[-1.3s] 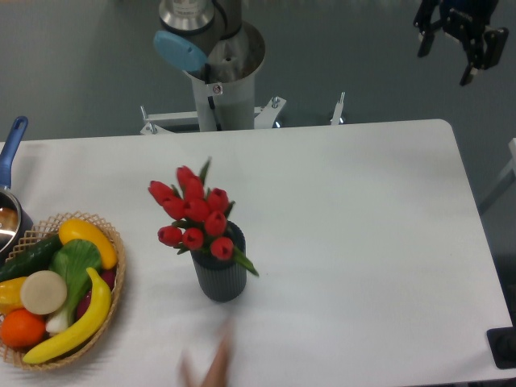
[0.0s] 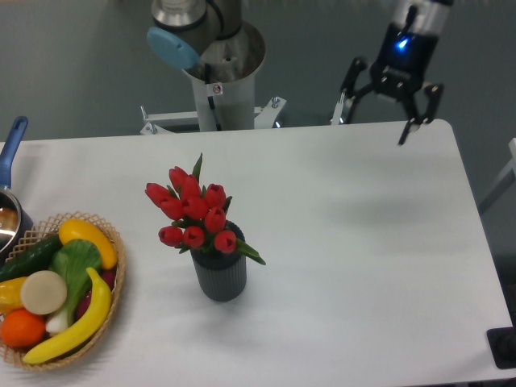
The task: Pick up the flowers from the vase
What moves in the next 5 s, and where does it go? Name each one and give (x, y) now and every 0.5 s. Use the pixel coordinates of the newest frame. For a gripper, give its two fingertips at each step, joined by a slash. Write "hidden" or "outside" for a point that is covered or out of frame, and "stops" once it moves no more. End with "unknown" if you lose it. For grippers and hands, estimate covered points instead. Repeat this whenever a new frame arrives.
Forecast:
red tulip bouquet: (200, 221) (200, 221) (200, 221) (200, 221) (200, 221) (198, 223) (197, 225) (201, 218) (207, 205) (214, 192) (230, 171)
gripper: (401, 141)/(352, 122) (340, 188)/(299, 164) (283, 215)/(247, 184) (258, 228)/(224, 193) (239, 245)/(208, 208) (222, 255)/(194, 216) (214, 251)/(193, 223) (209, 246)/(197, 230) (212, 236)/(197, 219) (221, 220)/(202, 203) (231, 201)/(212, 184)

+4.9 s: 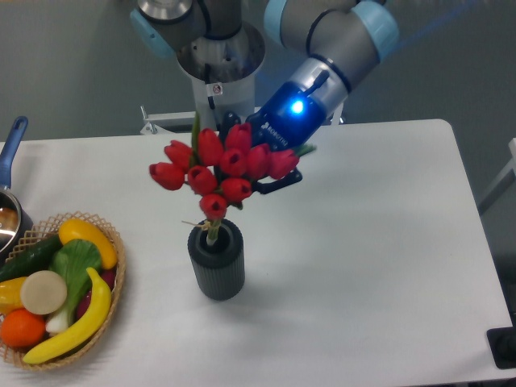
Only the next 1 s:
red tulip bouquet: (224, 174) (275, 148) (314, 127)
gripper: (226, 205)/(207, 187) (257, 182)/(236, 164) (331, 162)/(307, 145)

